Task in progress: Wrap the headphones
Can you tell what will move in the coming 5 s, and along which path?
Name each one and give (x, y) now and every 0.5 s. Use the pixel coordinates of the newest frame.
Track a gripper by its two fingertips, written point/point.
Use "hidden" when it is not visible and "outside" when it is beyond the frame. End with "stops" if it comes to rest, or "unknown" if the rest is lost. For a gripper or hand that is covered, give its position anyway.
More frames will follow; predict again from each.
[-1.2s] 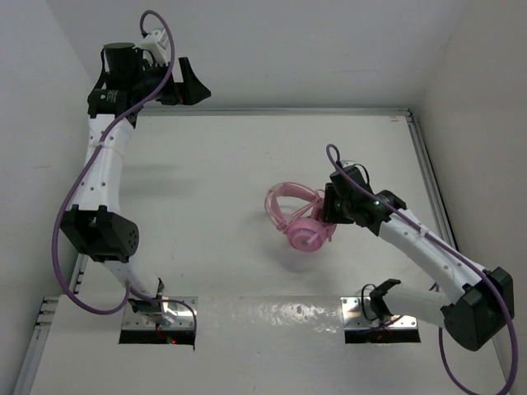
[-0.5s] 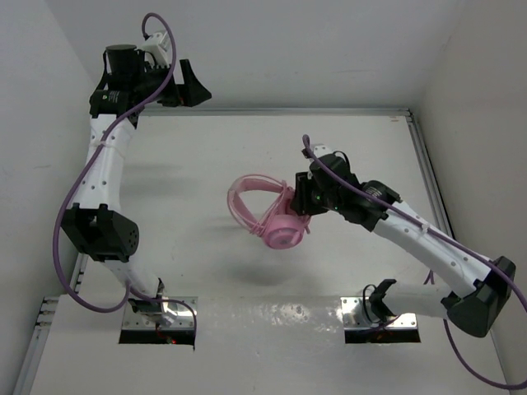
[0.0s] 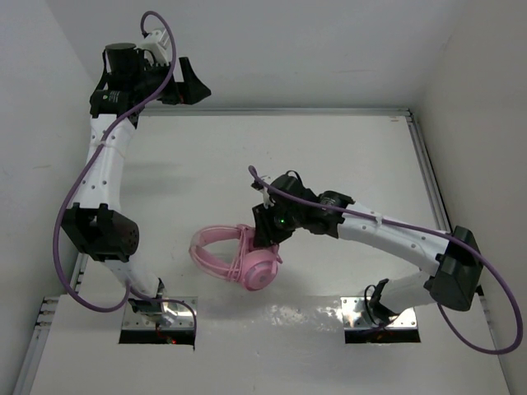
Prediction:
pink headphones: (237, 257) (253, 234) (265, 223) (241, 219) (237, 211) (255, 218) (243, 248) (236, 274) (224, 249) (209, 216) (207, 216)
robot's left gripper: (186, 89)/(208, 91) (189, 92)/(210, 93) (191, 93)/(210, 94) (218, 124)/(229, 127) (254, 160)/(258, 169) (260, 191)/(262, 199) (259, 175)/(265, 186) (259, 156)/(267, 168) (237, 146)/(248, 154) (218, 151)/(232, 157) (214, 149)/(229, 156)
robot's right gripper: (256, 241)/(263, 238) (281, 222)/(289, 222) (298, 215)/(306, 215) (253, 199)/(260, 193) (260, 178)/(267, 174) (273, 204)/(279, 201) (257, 234)/(263, 230) (253, 253)/(259, 248) (241, 232)/(247, 228) (231, 204)/(237, 202) (223, 197)/(243, 187)

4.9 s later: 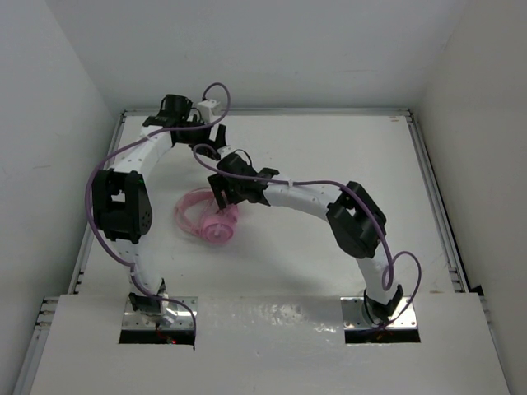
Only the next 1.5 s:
robot's left gripper: (214, 149)/(229, 156) (201, 139)/(219, 145) (130, 134)/(154, 129) (132, 150)/(156, 144)
robot's right gripper: (222, 199)/(241, 190) (244, 170)/(272, 162) (358, 181)/(386, 194) (365, 191)/(393, 205)

